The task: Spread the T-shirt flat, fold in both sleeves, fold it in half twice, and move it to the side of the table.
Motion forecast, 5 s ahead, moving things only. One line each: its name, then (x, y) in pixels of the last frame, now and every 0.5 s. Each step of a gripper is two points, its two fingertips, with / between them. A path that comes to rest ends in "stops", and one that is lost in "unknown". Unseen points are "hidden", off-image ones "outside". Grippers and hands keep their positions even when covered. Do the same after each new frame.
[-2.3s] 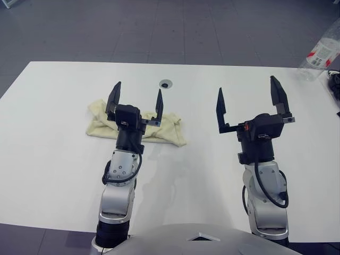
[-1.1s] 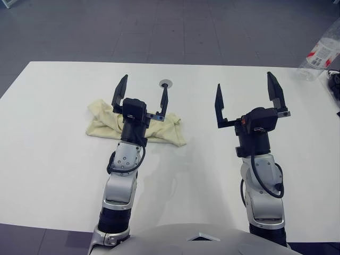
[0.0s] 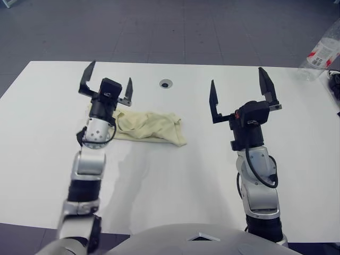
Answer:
pale yellow T-shirt: (135, 125) (136, 125) (143, 129) (195, 166) (197, 180) (197, 180) (197, 180) (197, 180) (196, 181) (195, 182) (193, 181)
left gripper: (95, 60)/(130, 78) (100, 83)/(118, 108) (110, 89)/(122, 116) (154, 127)/(170, 149) (153, 147)/(173, 167) (166, 157)/(176, 183) (179, 168)/(178, 198) (179, 175)/(177, 199) (175, 181)/(174, 195) (171, 184)/(171, 192) (171, 182)/(168, 189)
right gripper: (212, 80)/(260, 67) (217, 76)/(261, 66) (216, 74)/(260, 64) (215, 69)/(262, 59) (219, 68)/(269, 61) (218, 71)/(265, 63) (216, 75)/(262, 66) (214, 76)/(258, 67) (210, 75)/(255, 66) (207, 75)/(252, 65) (206, 77)/(252, 66)

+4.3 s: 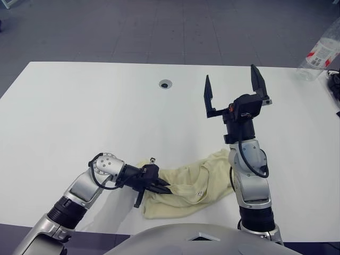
left gripper: (171, 185)/(172, 193) (171, 183)/(169, 190) (171, 181)/(166, 188) (176, 178)/(172, 198) (181, 175)/(177, 209) (179, 181)/(176, 204) (175, 188)/(172, 194) (175, 187)/(172, 192) (176, 195)/(173, 200) (176, 209)/(174, 213) (177, 215)/(175, 219)
right gripper: (207, 74)/(252, 64) (207, 76)/(252, 65) (206, 78)/(252, 66) (203, 80)/(249, 67) (201, 81)/(245, 68) (199, 81)/(245, 66) (198, 81)/(245, 65) (202, 81)/(247, 66) (207, 108)/(236, 89) (211, 154)/(216, 127) (214, 173)/(210, 150)

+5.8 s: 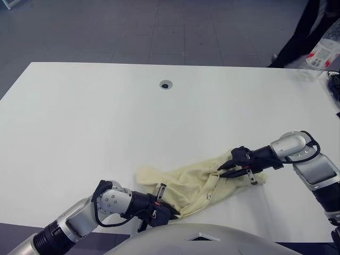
pale yellow T-shirt: (198, 184) (200, 180) (202, 177) (203, 175) stops
left gripper: (180, 214)/(178, 218) (176, 204)/(174, 208) (172, 194)/(169, 198) (169, 187)/(166, 191) (167, 183)/(165, 186) (167, 182)/(165, 186) (167, 182)/(165, 186) stops
right gripper: (219, 176)/(217, 170) (221, 179)/(220, 163) (223, 181)/(223, 156) (224, 183)/(224, 155) (224, 186)/(219, 164) (219, 181)/(216, 160) (217, 180)/(214, 157) (216, 183)/(213, 159) (216, 182)/(213, 167) (217, 179)/(215, 173) (219, 179)/(218, 175)

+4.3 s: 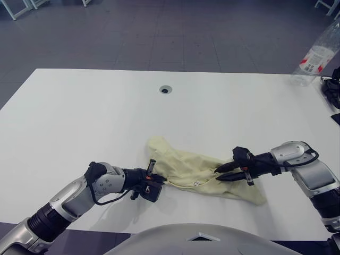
right gripper: (216, 179)/(214, 172) (218, 179)/(217, 174) (223, 191)/(222, 189) (225, 210)/(223, 202) (224, 208)/(221, 185) (222, 216)/(217, 183) (221, 222)/(215, 186) (220, 224)/(215, 189) (225, 227)/(214, 192) (231, 231)/(217, 195) (230, 230)/(218, 200)

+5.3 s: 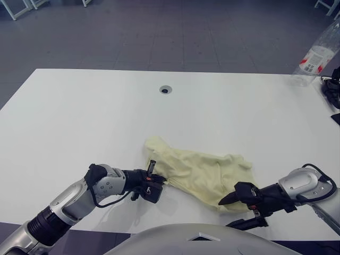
pale yellow T-shirt: (201, 176) (201, 176) (199, 174) (193, 173) (191, 178) (189, 148) (187, 117) (189, 89) (188, 100) (191, 155) (190, 180)
left gripper: (167, 180)/(164, 184) (167, 180)/(164, 184) (166, 181)/(164, 186) (164, 194)/(163, 198) (172, 205)/(171, 210) (172, 165)/(171, 169) (173, 124)/(172, 128) (161, 81)/(162, 85) (149, 117)/(149, 121) (146, 196)/(144, 200) (151, 220)/(148, 230)
right gripper: (224, 226)/(218, 204) (220, 214)/(220, 203) (221, 206)/(224, 199) (233, 195)/(235, 187) (232, 205)/(233, 197) (211, 169)/(213, 163) (191, 132)/(193, 128) (210, 82)/(212, 78) (229, 113)/(229, 107) (246, 194)/(243, 188) (249, 219)/(245, 206)

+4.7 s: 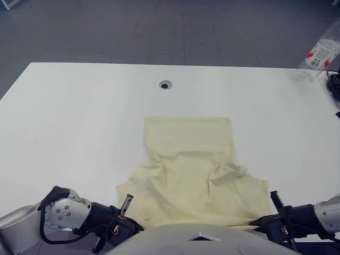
pale yellow T-shirt: (192, 180) (188, 181) (185, 180) (187, 168) (194, 154) (199, 155) (197, 157) stops
left gripper: (145, 230)/(143, 234) (154, 213)/(151, 228) (154, 175)/(152, 201) (148, 139)/(150, 169) (150, 128)/(154, 154) (161, 132)/(162, 160) (157, 130)/(156, 157) (152, 127)/(151, 154) (150, 122)/(152, 150) (143, 105)/(153, 137) (124, 130)/(129, 161)
right gripper: (253, 229)/(249, 224) (246, 212)/(242, 195) (227, 172)/(228, 148) (210, 127)/(217, 102) (215, 117)/(222, 93) (224, 111)/(238, 85) (232, 154)/(241, 124) (239, 189)/(237, 158) (236, 181)/(237, 149) (225, 147)/(237, 116) (223, 112)/(249, 92)

